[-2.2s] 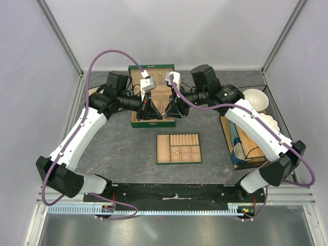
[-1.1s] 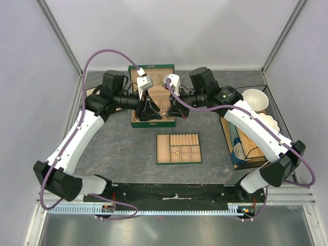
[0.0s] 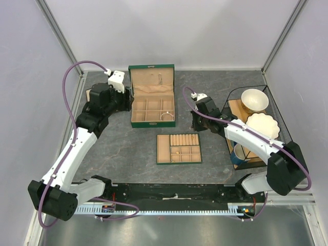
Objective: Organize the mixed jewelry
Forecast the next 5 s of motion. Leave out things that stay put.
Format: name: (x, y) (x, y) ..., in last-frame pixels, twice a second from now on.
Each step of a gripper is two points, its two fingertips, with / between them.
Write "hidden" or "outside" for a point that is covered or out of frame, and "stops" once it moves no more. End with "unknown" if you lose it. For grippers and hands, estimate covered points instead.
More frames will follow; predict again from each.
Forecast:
small gold ring: (191, 128) (190, 133) (189, 135) (187, 136) (186, 138) (186, 139) (186, 140) (186, 141) (185, 141) hidden hidden
robot's right gripper: (193, 126)/(193, 126) (192, 130)/(192, 130) (188, 136)/(188, 136) (188, 134)/(188, 134) (188, 134)/(188, 134) (188, 134)/(188, 134) (188, 136)/(188, 136) (187, 137)/(187, 137) (187, 137)/(187, 137) (184, 136)/(184, 136) (183, 136)/(183, 136)

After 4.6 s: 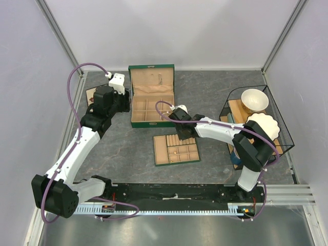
robot's left gripper: (121, 97)/(131, 99) (121, 98)/(131, 100) (121, 98)/(131, 100) (121, 98)/(130, 100) (121, 98)/(130, 100) (121, 98)/(130, 100) (120, 98)/(130, 100) (120, 99)/(129, 101) (119, 98)/(133, 101) (133, 126)/(145, 131) (144, 141)/(155, 145)
robot's right gripper: (183, 136)/(183, 136) (182, 137)/(184, 136) (181, 137)/(183, 137) (179, 138)/(182, 137) (181, 137)/(181, 137) (181, 137)/(181, 137) (181, 136)/(182, 136) (179, 135)/(184, 134) (180, 116)/(195, 112) (193, 111)/(210, 106) (201, 109)/(218, 105)

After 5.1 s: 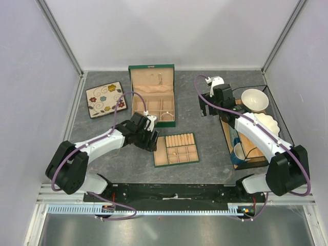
small gold ring: (182, 138) (183, 145) (183, 150) (182, 146) (177, 127) (169, 108) (164, 102) (161, 98) stops
tan compartment jewelry tray: (176, 150) (174, 155) (171, 158) (170, 153) (166, 137) (158, 118) (155, 111) (152, 108) stops
robot's left gripper: (146, 145)/(156, 149) (150, 148)/(157, 151) (154, 149)/(154, 149) (153, 144)/(153, 144) (147, 127)/(147, 127) (138, 112)/(138, 112) (135, 106)/(135, 106) stops

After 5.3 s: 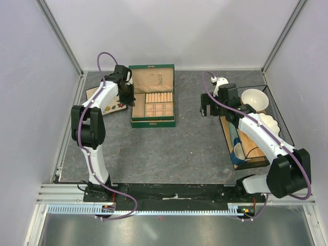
robot's left gripper: (134, 105)/(134, 105) (136, 106)/(136, 106) (135, 106)/(135, 106) (134, 105)/(134, 105) (134, 105)/(134, 105) (135, 106)/(135, 106) (134, 106)/(135, 106) (134, 106)/(136, 106) (128, 98)/(133, 98) (121, 70)/(136, 76) (130, 67)/(142, 78)

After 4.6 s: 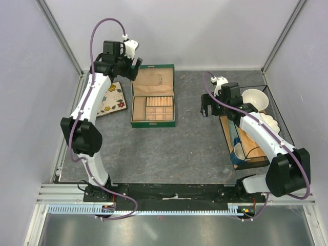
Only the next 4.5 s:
green jewelry box with hinged lid: (152, 96) (152, 96) (153, 103) (153, 109) stops
robot's left gripper: (122, 67)/(137, 74) (131, 67)/(142, 78) (132, 78)/(142, 90) (133, 101)/(141, 113) (145, 98)/(155, 110) (146, 101)/(155, 112) (137, 90)/(150, 99) (109, 73)/(127, 78) (103, 65)/(122, 69) (103, 62)/(122, 66)
robot's right gripper: (201, 111)/(217, 107) (202, 110)/(217, 106) (202, 113)/(218, 108) (202, 113)/(218, 108) (202, 113)/(218, 109) (203, 114)/(219, 109) (204, 112)/(221, 107) (207, 79)/(226, 73) (219, 54)/(241, 51) (221, 50)/(244, 47)

